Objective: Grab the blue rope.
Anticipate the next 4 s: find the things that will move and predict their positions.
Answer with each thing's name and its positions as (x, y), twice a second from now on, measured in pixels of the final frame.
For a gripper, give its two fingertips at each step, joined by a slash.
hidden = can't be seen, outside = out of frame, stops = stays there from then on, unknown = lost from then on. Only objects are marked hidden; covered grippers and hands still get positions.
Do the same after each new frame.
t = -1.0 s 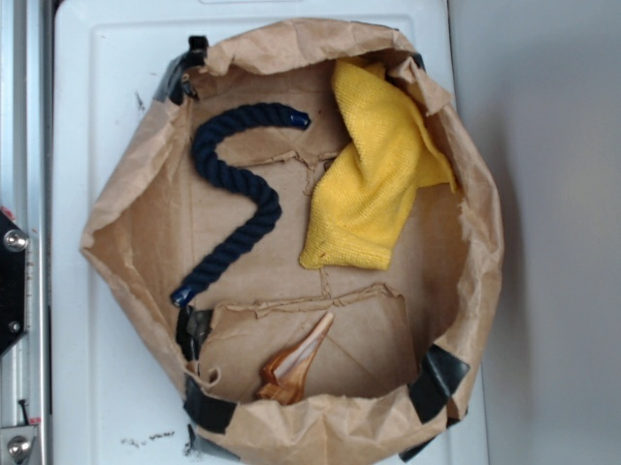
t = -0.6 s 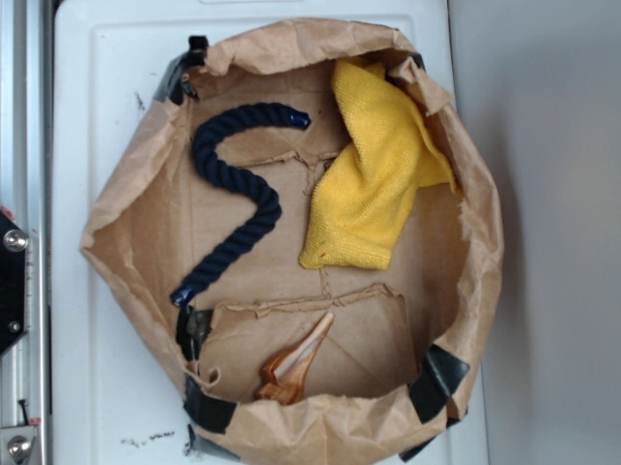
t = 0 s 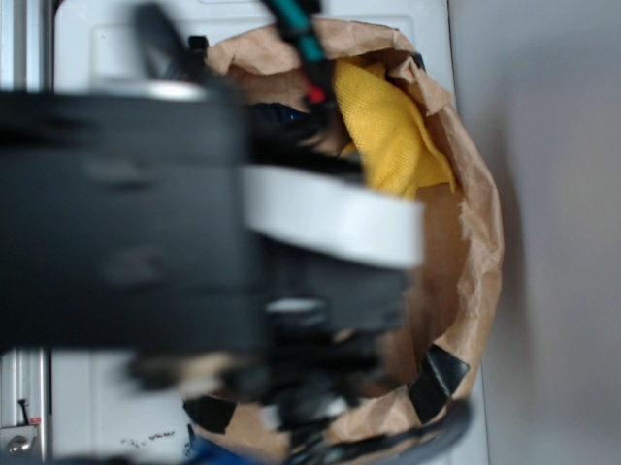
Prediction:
black robot gripper: (306, 373)/(296, 247) (297, 303)/(277, 186) (305, 281)/(286, 165) (293, 273)/(270, 161) (275, 260)/(244, 155) (272, 249)/(237, 155) (264, 224)/(238, 167) (257, 206)/(241, 179) (254, 206)/(239, 179)

